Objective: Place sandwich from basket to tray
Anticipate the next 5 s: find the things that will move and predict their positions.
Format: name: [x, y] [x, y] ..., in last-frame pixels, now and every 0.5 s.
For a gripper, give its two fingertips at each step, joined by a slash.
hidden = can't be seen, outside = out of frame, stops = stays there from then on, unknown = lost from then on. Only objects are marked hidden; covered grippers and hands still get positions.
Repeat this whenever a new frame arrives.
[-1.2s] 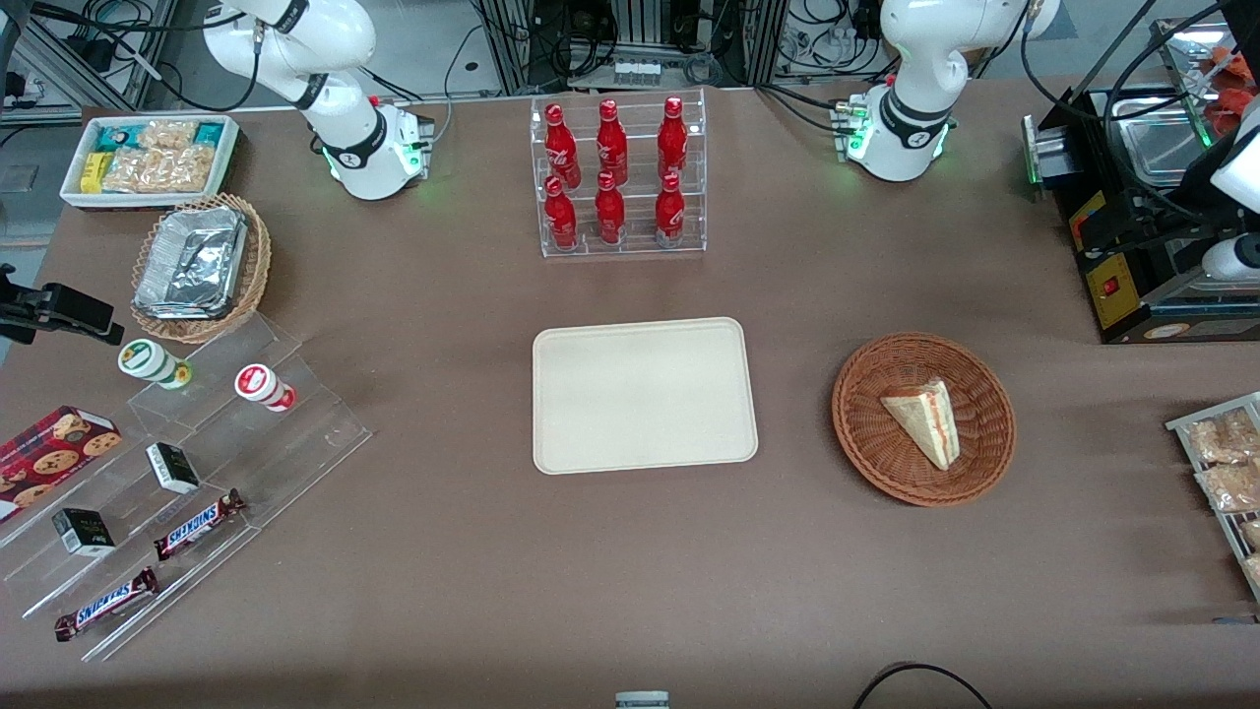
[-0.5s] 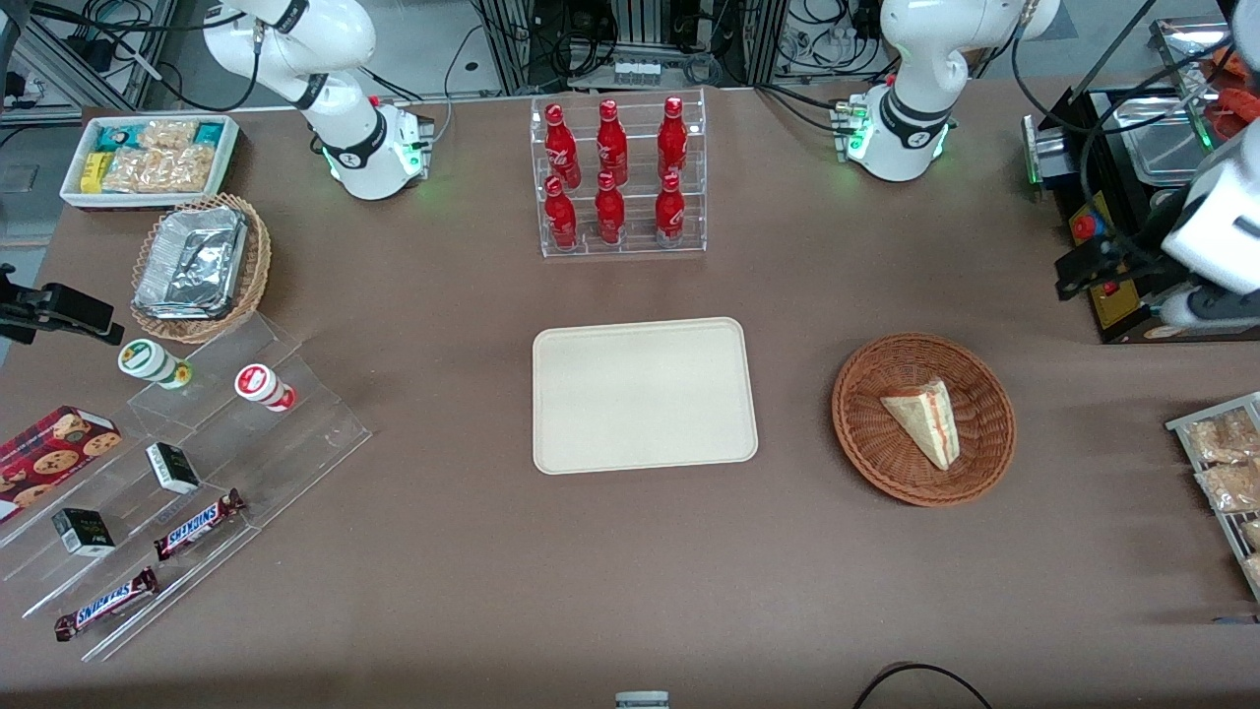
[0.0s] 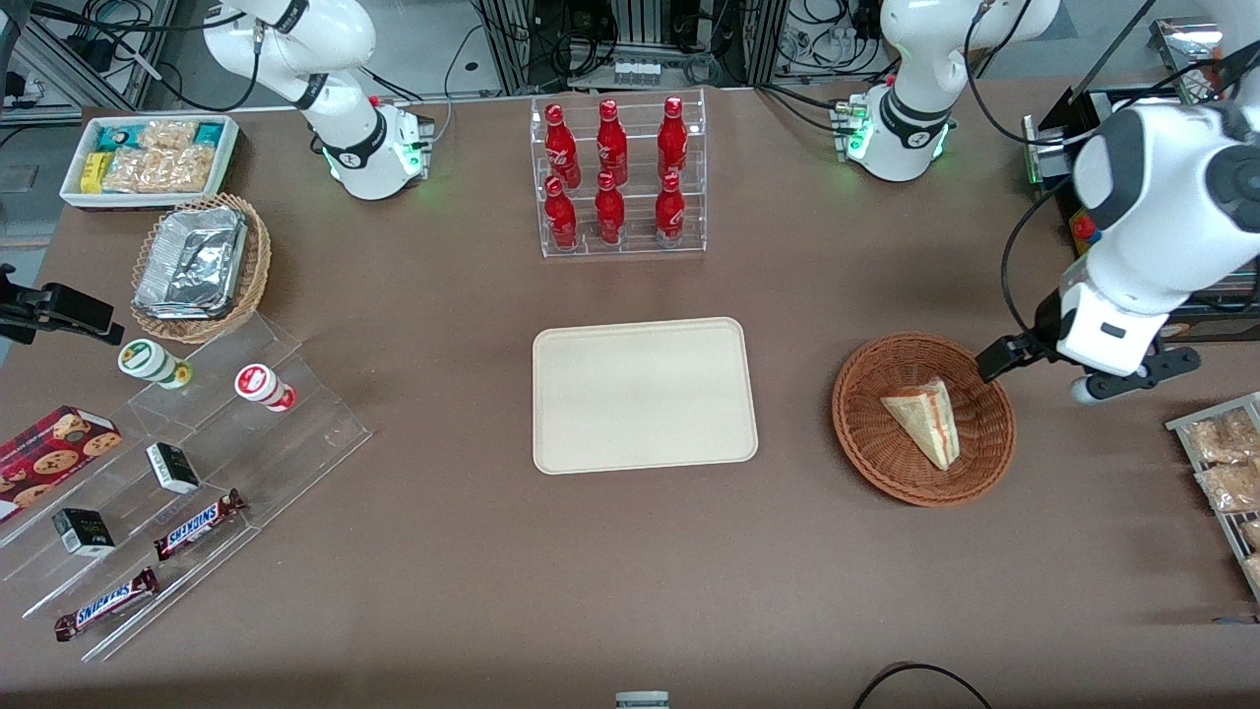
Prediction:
triangular sandwich: [925, 420] [925, 421] [925, 422] [926, 424] [933, 427] [944, 407] [837, 389] [683, 398] [634, 402] stops
gripper: [984, 378]/[1042, 358] [945, 391]/[992, 368] [906, 402]/[949, 379] [908, 401]/[936, 386] [922, 408]/[932, 403] [957, 374]/[964, 370] [821, 354]/[830, 350] [674, 351]/[683, 350] [629, 361]/[637, 361] [624, 361]/[634, 360] [605, 359]/[654, 355]

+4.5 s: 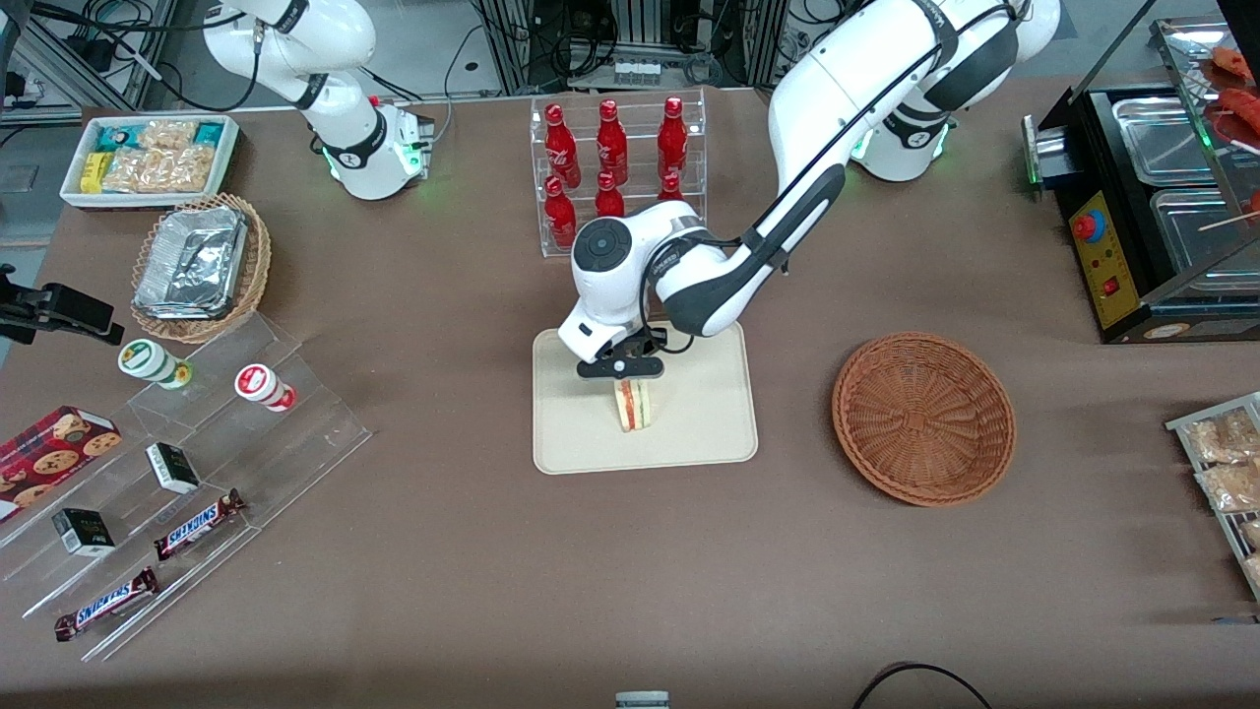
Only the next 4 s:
gripper: [624, 361]/[634, 360] [605, 359]/[654, 355] [660, 329]/[728, 315] [822, 298]/[902, 284] [947, 278]/[1032, 274] [1000, 262]/[1088, 263] [1071, 262]/[1158, 267] [1048, 266]/[1135, 274] [1065, 282]/[1153, 289]

